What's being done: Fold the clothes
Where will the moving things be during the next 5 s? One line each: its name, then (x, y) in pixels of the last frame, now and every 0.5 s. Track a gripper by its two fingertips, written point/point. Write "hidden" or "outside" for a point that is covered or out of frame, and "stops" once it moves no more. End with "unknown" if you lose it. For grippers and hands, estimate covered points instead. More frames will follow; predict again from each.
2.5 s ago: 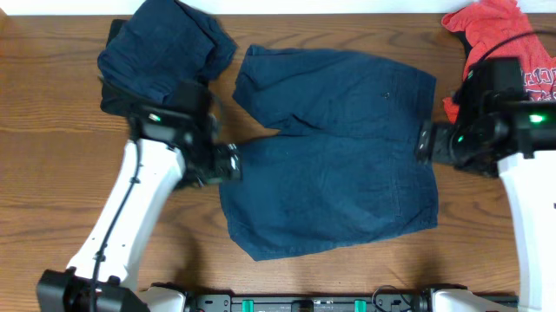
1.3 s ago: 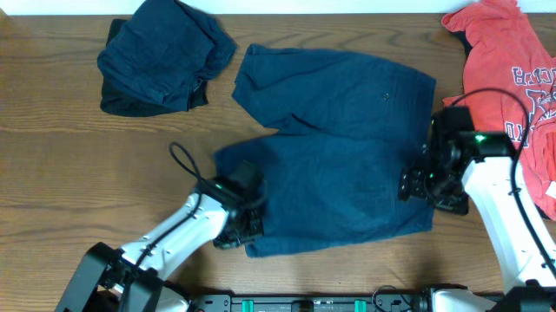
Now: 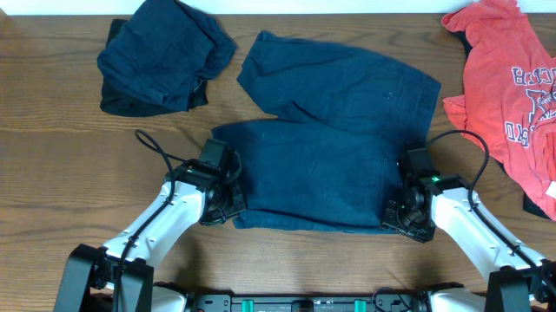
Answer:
navy blue shorts: (331, 139) (331, 139) (330, 137) (330, 136) (330, 137) (331, 139) (330, 146) (329, 153) (334, 154) (341, 154) (341, 153)
robot's left gripper: (235, 210)/(236, 210) (235, 210)/(236, 209) (232, 203)/(233, 202) (230, 200)/(231, 200) (230, 199)/(231, 199) (227, 196)/(228, 196) (208, 178)/(209, 178) (210, 175)/(211, 175) (241, 118)/(242, 118) (264, 90)/(265, 90) (246, 89)/(283, 89)
robot's right gripper: (386, 225)/(406, 233) (400, 231)/(400, 231) (398, 218)/(419, 225) (393, 216)/(421, 223) (391, 219)/(403, 223) (394, 225)/(394, 225) (420, 190)/(420, 190) (433, 196)/(433, 196) (434, 178)/(434, 178) (433, 164)/(433, 164) (418, 150)/(452, 163)

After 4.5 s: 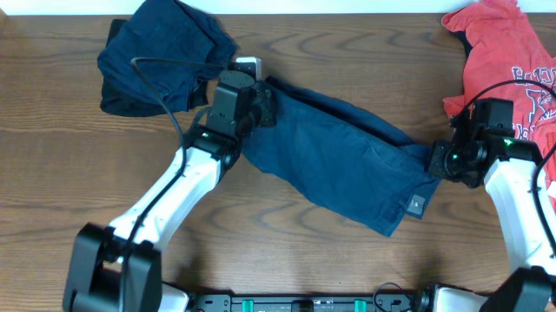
robot's left gripper: (264, 90)/(265, 90) (246, 89)/(283, 89) (224, 81)/(267, 86) (249, 102)/(262, 106) (259, 118)/(260, 118) (260, 122)/(260, 123) (260, 122)/(260, 122) (250, 114)/(257, 116) (229, 118)/(239, 120) (226, 123)/(244, 126) (223, 122)/(246, 126)
robot's right gripper: (433, 164)/(433, 164) (418, 150)/(452, 163) (423, 133)/(446, 139) (380, 158)/(380, 158) (377, 149)/(377, 149) (377, 136)/(377, 136) (369, 96)/(370, 96) (360, 137)/(386, 138) (364, 158)/(395, 158) (366, 184)/(399, 188) (381, 167)/(415, 174)

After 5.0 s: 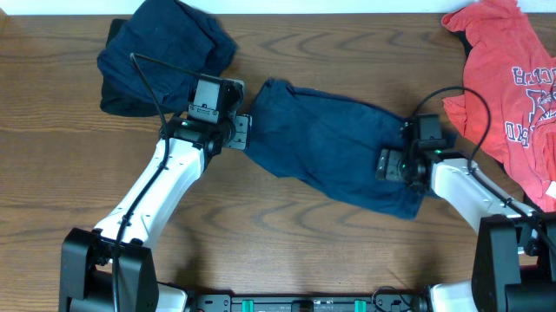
navy blue shorts: (344, 146) (345, 133) (345, 127) (345, 127) (345, 127) (345, 127) (346, 127) (351, 127) (357, 123) (372, 113) (372, 114)
robot's left gripper: (223, 122)/(246, 126) (223, 122)/(247, 126) (229, 109)/(254, 114) (245, 107)/(270, 112) (252, 101)/(276, 109) (251, 103)/(276, 111) (250, 104)/(275, 112) (248, 104)/(273, 112) (244, 92)/(271, 102) (239, 91)/(266, 100) (240, 97)/(267, 106)
robot's right gripper: (381, 167)/(415, 174) (384, 130)/(422, 127) (383, 106)/(422, 100) (401, 100)/(443, 97) (423, 97)/(458, 100) (417, 98)/(432, 100) (425, 96)/(425, 96) (435, 102)/(435, 102) (451, 84)/(451, 84) (424, 64)/(424, 64) (406, 72)/(440, 74)

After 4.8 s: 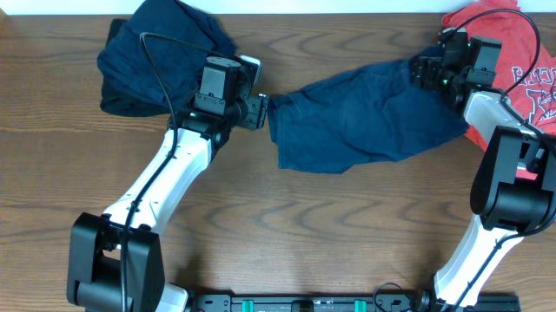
navy blue shorts: (372, 114) (373, 114) (372, 113) (357, 112) (333, 111) (332, 111) (324, 113) (342, 111) (361, 106) (375, 104) (382, 112)
robot's left gripper: (237, 92)/(265, 101) (261, 118)/(285, 129) (292, 131)/(313, 144) (265, 123)/(288, 132) (235, 121)/(258, 126) (234, 122)/(258, 127) (234, 122)/(258, 127) (233, 124)/(257, 129) (238, 114)/(263, 117) (251, 90)/(275, 95) (275, 84)/(299, 91)
robot's right gripper: (409, 64)/(441, 63) (413, 66)/(449, 68) (415, 66)/(452, 69) (416, 75)/(453, 79) (408, 87)/(444, 91) (398, 110)/(430, 116) (388, 115)/(396, 118) (411, 117)/(411, 118) (439, 104)/(439, 104) (442, 91)/(442, 91) (448, 110)/(448, 110)

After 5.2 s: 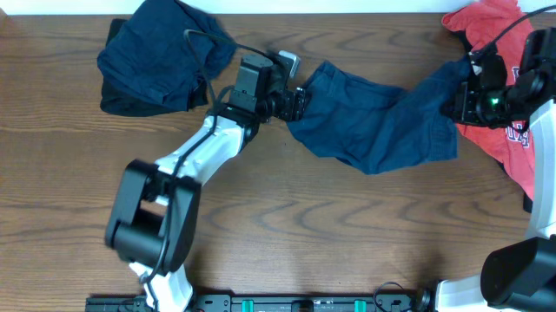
navy blue shorts: (382, 118) (380, 116) (378, 114) (379, 109) (380, 107) (379, 107) (381, 114) (364, 121) (347, 129) (328, 134) (321, 135)
robot's left gripper: (286, 86)/(309, 94) (278, 106)/(296, 117) (265, 119)/(272, 125) (251, 146)/(252, 146) (287, 79)/(304, 89) (306, 93)/(322, 104) (304, 106)/(324, 128) (286, 133)/(307, 153) (309, 147)/(317, 150) (302, 150)/(304, 150) (285, 131)/(296, 133)
robot's right gripper: (443, 109)/(443, 109) (439, 106)/(439, 106) (440, 104)/(440, 104) (443, 94)/(443, 94) (443, 94)/(443, 94) (440, 95)/(440, 95) (437, 95)/(437, 95) (432, 96)/(432, 96) (382, 86)/(382, 86) (333, 96)/(333, 96) (332, 97)/(332, 97)

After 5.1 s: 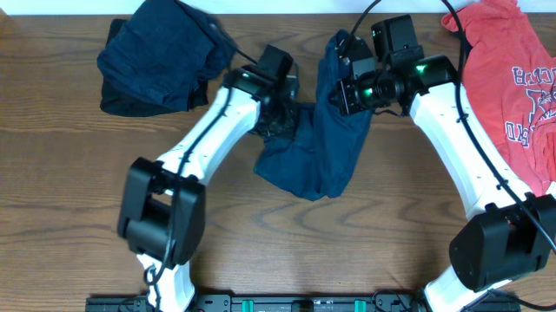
navy blue shorts: (321, 135) (292, 151) (285, 154) (285, 154) (281, 159) (274, 170) stops
robot's left gripper: (280, 126)/(294, 128) (186, 83)/(208, 76) (179, 82)/(202, 76) (178, 82)/(201, 76) (174, 81)/(198, 76) (173, 80)/(197, 74) (173, 80)/(197, 74) (174, 98)/(198, 94) (236, 145)/(238, 146) (236, 193)/(237, 193) (240, 200)/(241, 200)
robot's right gripper: (330, 99)/(330, 99) (288, 122)/(291, 120) (256, 155)/(274, 142) (263, 155)/(282, 142) (257, 182)/(257, 182) (246, 226)/(265, 195) (253, 194)/(254, 193) (271, 155)/(271, 155) (325, 120)/(325, 120) (328, 119)/(328, 119) (325, 123)/(325, 123)

